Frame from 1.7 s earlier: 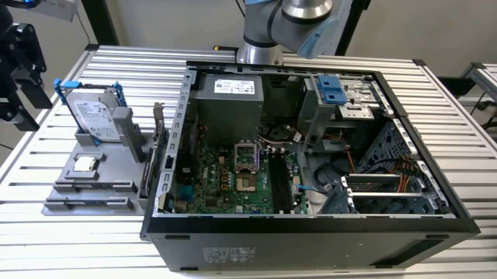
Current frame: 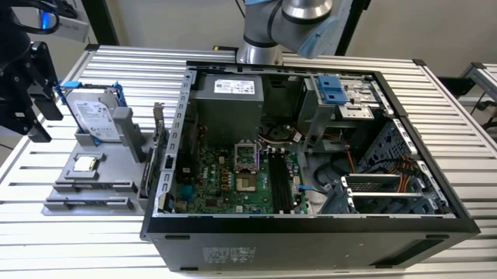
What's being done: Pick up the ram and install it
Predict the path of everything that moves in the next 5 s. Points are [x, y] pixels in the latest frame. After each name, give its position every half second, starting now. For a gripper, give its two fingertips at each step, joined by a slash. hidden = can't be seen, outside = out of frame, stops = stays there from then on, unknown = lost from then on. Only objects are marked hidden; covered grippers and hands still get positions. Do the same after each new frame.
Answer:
gripper: [57, 101]/[32, 147] [60, 105]/[35, 151] [62, 109]/[39, 154] [65, 112]/[43, 157] [68, 116]/[46, 161] [70, 120]/[48, 165] [72, 124]/[50, 170] [74, 128]/[52, 173] [74, 128]/[52, 173] [74, 131]/[53, 176] [75, 136]/[54, 182]

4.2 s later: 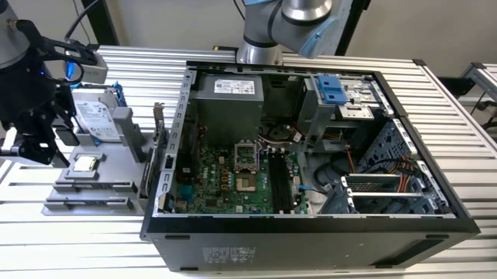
gripper: [74, 129]/[53, 174] [74, 133]/[53, 179] [76, 138]/[54, 184] [77, 142]/[57, 188] [79, 146]/[59, 192] [81, 150]/[61, 196] [84, 156]/[65, 202] [86, 159]/[67, 204] [86, 161]/[68, 206] [88, 165]/[70, 210] [88, 171]/[71, 216]

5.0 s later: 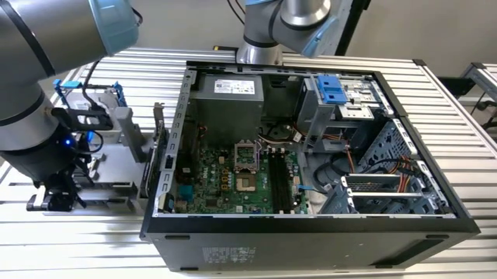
gripper: [88, 171]/[71, 216] [89, 175]/[72, 220] [91, 178]/[74, 222] stops

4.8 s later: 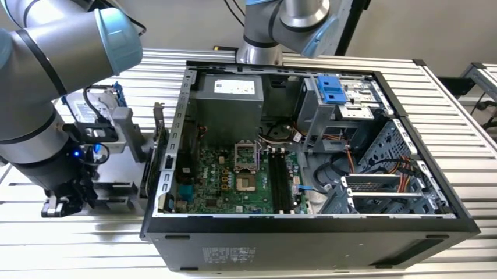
gripper: [93, 179]/[77, 223] [93, 179]/[78, 223] [93, 179]/[78, 223] [93, 179]/[78, 223] [88, 203]/[88, 203] [88, 203]/[88, 203] [88, 203]/[88, 203] [88, 203]/[88, 203] [87, 202]/[87, 202] stops

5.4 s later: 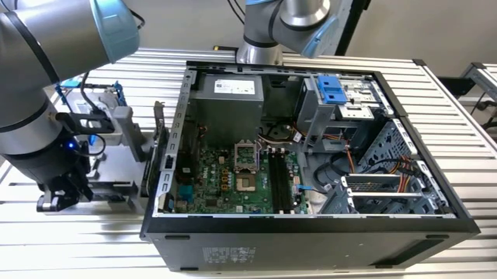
RAM stick: [84, 197] [83, 196] [81, 194] [80, 192] [78, 190] [76, 188] [75, 186] [73, 185] [72, 183] [70, 181] [68, 178]
gripper: [85, 198]/[85, 198] [84, 197]/[84, 197] [83, 196]/[83, 196] [81, 194]/[81, 194] [79, 192]/[79, 192] [77, 189]/[77, 189] [76, 187]/[76, 187] [75, 186]/[75, 186] [73, 184]/[73, 184] [71, 181]/[71, 181] [69, 179]/[69, 179]

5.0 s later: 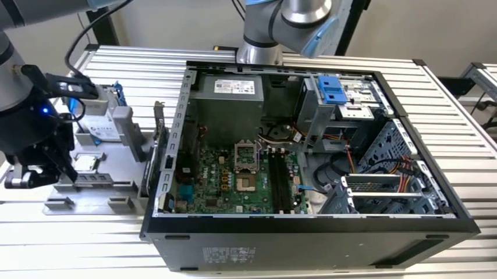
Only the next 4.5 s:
RAM stick: [68, 178] [67, 175] [65, 173] [63, 170] [61, 167] [58, 164] [56, 161] [53, 158] [51, 155] [48, 152]
gripper: [69, 179]/[69, 179] [67, 176]/[67, 176] [65, 173]/[65, 173] [62, 171]/[62, 171] [60, 168]/[60, 168] [58, 165]/[58, 165] [55, 162]/[55, 162] [53, 158]/[53, 158] [50, 155]/[50, 155] [47, 152]/[47, 152]

